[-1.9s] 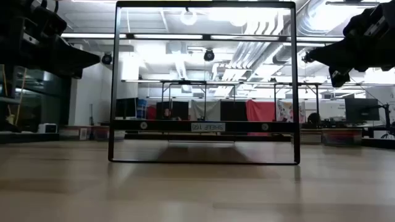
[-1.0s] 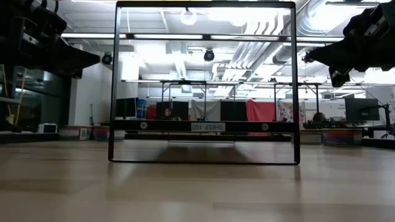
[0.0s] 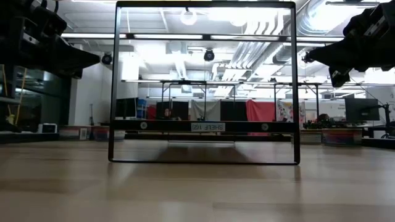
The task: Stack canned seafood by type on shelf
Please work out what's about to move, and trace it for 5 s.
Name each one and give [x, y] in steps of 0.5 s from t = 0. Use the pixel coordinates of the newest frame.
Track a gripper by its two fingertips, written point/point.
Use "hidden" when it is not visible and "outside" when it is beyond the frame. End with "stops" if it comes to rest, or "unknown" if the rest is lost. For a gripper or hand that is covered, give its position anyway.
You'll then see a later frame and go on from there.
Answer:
blue and pink salmon can: [342, 137] [342, 137] [342, 137] [342, 137] [342, 137] [334, 137] [316, 138] [313, 138] [311, 138] [308, 138] [306, 138]
robot's left gripper: [98, 56]/[98, 56] [98, 56]/[98, 56] [98, 56]/[98, 56] [98, 56]/[98, 56] [98, 56]/[98, 56] [103, 29]/[103, 29] [122, 32]/[122, 32] [198, 9]/[198, 9] [259, 68]/[259, 68] [284, 109]/[284, 109] [289, 110]/[289, 110]
robot's right gripper: [309, 56]/[309, 56] [309, 56]/[309, 56] [312, 15]/[312, 15] [325, 95]/[326, 95] [331, 122]/[331, 122] [326, 132]/[326, 132] [309, 131]/[309, 131] [294, 100]/[294, 100] [347, 109]/[347, 109] [340, 126]/[340, 126] [337, 126]/[337, 126]

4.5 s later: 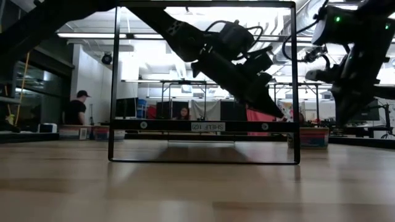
blue and pink salmon can: [308, 138] [306, 138] [303, 138] [301, 138] [297, 130] [292, 129] [291, 129] [293, 129] [293, 129] [215, 85] [197, 95]
black metal shelf: [204, 86] [204, 86] [204, 86] [204, 86] [192, 87] [144, 88] stops
robot's left gripper: [284, 109]/[284, 109] [289, 110]/[289, 110] [291, 110]/[291, 110] [290, 124]/[290, 124] [285, 128]/[285, 128] [274, 132]/[274, 132] [238, 65]/[238, 65] outside outside outside outside
robot's right gripper: [340, 126]/[340, 126] [337, 126]/[337, 126] [319, 135]/[319, 135] [309, 132]/[309, 132] [299, 113]/[299, 113] [288, 94]/[288, 95] [285, 63]/[285, 67] [297, 101]/[283, 105] [300, 128]/[286, 126] [200, 61]/[204, 65] [196, 94]/[199, 89]

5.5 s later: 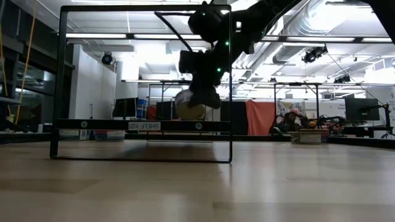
blue and pink salmon can: [190, 105] [188, 113] [188, 117] [188, 117] [186, 117] stops
blue and pink salmon can: [109, 133] [109, 133] [109, 133] [109, 133] [109, 133] [109, 133] [109, 133] [109, 133] [109, 133] [73, 134] [37, 135]
robot's left gripper: outside outside outside outside outside outside [92, 74]/[92, 74] [111, 118]/[111, 118] [106, 127]/[106, 127] [72, 126]/[72, 126] [25, 118]/[25, 118]
robot's right gripper: [189, 105]/[188, 96] [189, 114]/[188, 98] [189, 95]/[190, 86] [215, 109]/[216, 109] [209, 117]/[209, 117] [206, 111]/[206, 111] [218, 65]/[218, 65] [219, 48]/[219, 48] [221, 48]/[221, 48] [242, 62]/[242, 62] [249, 58]/[249, 58]

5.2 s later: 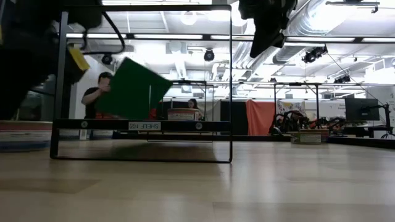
blue and pink salmon can: [23, 136] [19, 136] [16, 136] [15, 136] [5, 139] hidden hidden [28, 155] [125, 157] [121, 157] [117, 156]
robot's left gripper: outside outside [4, 74]/[4, 74] [2, 116]/[2, 116] outside outside outside outside [125, 99]/[125, 99] [79, 43]/[79, 43] [87, 102]/[87, 102]
robot's right gripper: [253, 58]/[253, 58] [255, 55]/[255, 55] [258, 38]/[258, 38] [276, 17]/[276, 17] [310, 5]/[310, 5] outside outside outside outside [276, 182]/[276, 182] [213, 188]/[213, 188]

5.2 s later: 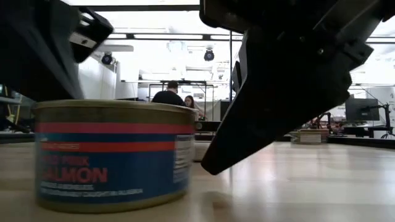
blue and pink salmon can: [115, 156] [95, 155] [79, 122] [95, 117] [101, 116] [104, 117] [108, 118] [109, 118] [109, 118] [109, 118] [136, 121]
robot's left gripper: [71, 94]/[71, 94] [60, 85]/[60, 85] [54, 105]/[54, 105] [60, 115]/[60, 115] outside [41, 36]/[41, 36] outside outside outside outside [127, 74]/[127, 74]
robot's right gripper: [210, 174]/[210, 174] [177, 148]/[177, 148] [142, 73]/[142, 73] [130, 44]/[130, 44] outside outside outside/[162, 13] [108, 42]/[161, 72] [120, 53]/[172, 80] [165, 25]/[213, 54] outside/[268, 30]

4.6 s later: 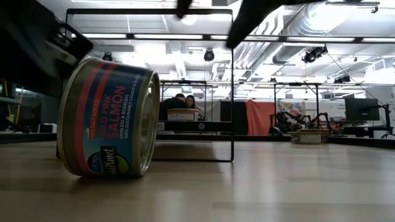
blue and pink salmon can: [109, 118] [143, 121] [164, 119] [180, 119] [196, 119] [206, 113] [206, 96] [205, 66] [196, 1] [161, 8] [179, 45]
black metal shelf: [148, 89] [148, 89] [146, 88] [141, 89] [135, 89] stops
robot's left gripper: [46, 71]/[46, 71] [147, 52]/[147, 52] outside outside outside outside outside outside outside outside outside
robot's right gripper: [188, 18]/[233, 46] outside/[267, 29] outside/[185, 35] outside/[189, 37] [178, 31]/[196, 58] [200, 53]/[211, 74] [203, 113]/[217, 125] [204, 23]/[214, 54] outside outside/[165, 1] [151, 1]/[163, 17]

